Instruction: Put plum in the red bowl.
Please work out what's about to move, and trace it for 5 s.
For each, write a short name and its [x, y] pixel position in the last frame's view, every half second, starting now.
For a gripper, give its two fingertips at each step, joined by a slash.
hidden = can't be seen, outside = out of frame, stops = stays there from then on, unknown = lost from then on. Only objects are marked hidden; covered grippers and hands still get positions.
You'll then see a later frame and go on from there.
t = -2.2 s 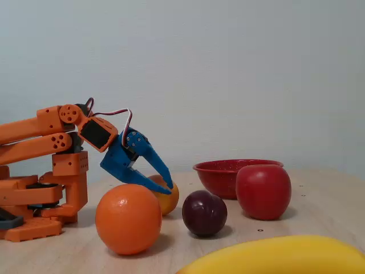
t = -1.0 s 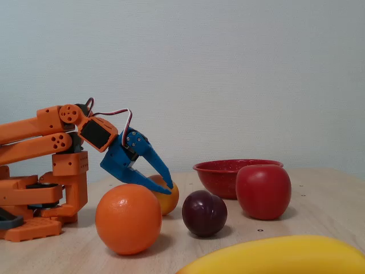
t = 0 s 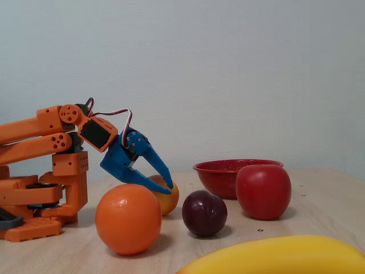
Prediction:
gripper: [163, 216]/[163, 216] [163, 217]/[163, 217] [161, 210]/[161, 210] [169, 175]/[169, 175] [171, 163]/[171, 163] [175, 170]/[175, 170] [169, 175]/[200, 175] [171, 185]/[222, 183] [167, 194]/[223, 194] [169, 205]/[225, 206] [177, 215]/[233, 213]

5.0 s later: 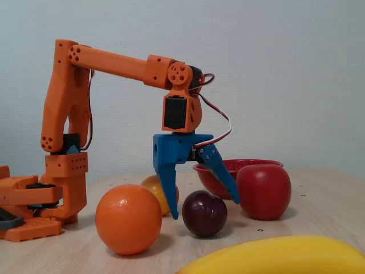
dark purple plum: [205, 214] [205, 214] [205, 214] [205, 214] [206, 214] [207, 213] [209, 213] [208, 206] [207, 171] [207, 136] [204, 120]
gripper: [177, 215]/[233, 213] [178, 225]/[234, 225] [180, 224]/[234, 224] [183, 229]/[236, 227] [183, 229]/[236, 228] [183, 231]/[230, 229] [185, 231]/[227, 229] [187, 230]/[229, 227] [187, 203]/[228, 200] [188, 158]/[229, 150] [197, 133]/[225, 123]

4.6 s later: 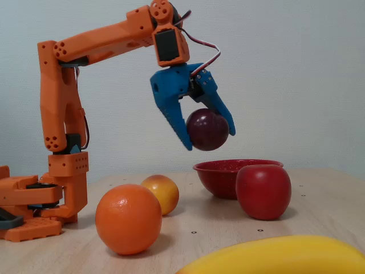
dark purple plum: [207, 130] [204, 118] [204, 122] [218, 145] [229, 163] [231, 172] [230, 175] [229, 176] [227, 177] [225, 178] [224, 178]
gripper: [191, 151]/[230, 142] [194, 133]/[221, 123] [192, 135]/[213, 126] [208, 161]/[226, 153] [220, 178]/[234, 169] [224, 188]/[237, 177] [224, 185]/[236, 172] [230, 186]/[243, 174] [231, 155]/[241, 143] [214, 141]/[226, 130] [194, 127]/[207, 117]

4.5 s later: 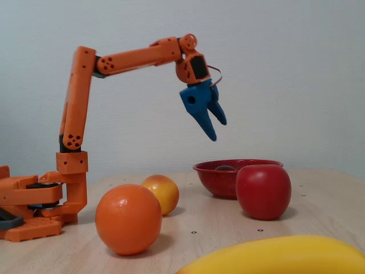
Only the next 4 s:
gripper: [214, 141]/[226, 130] [194, 127]/[207, 117] [177, 128]/[177, 128] [169, 142]/[169, 142] [157, 145]/[157, 145] [156, 181]/[156, 181] [168, 207]/[168, 207] [167, 210]/[167, 210] [167, 210]/[167, 210]

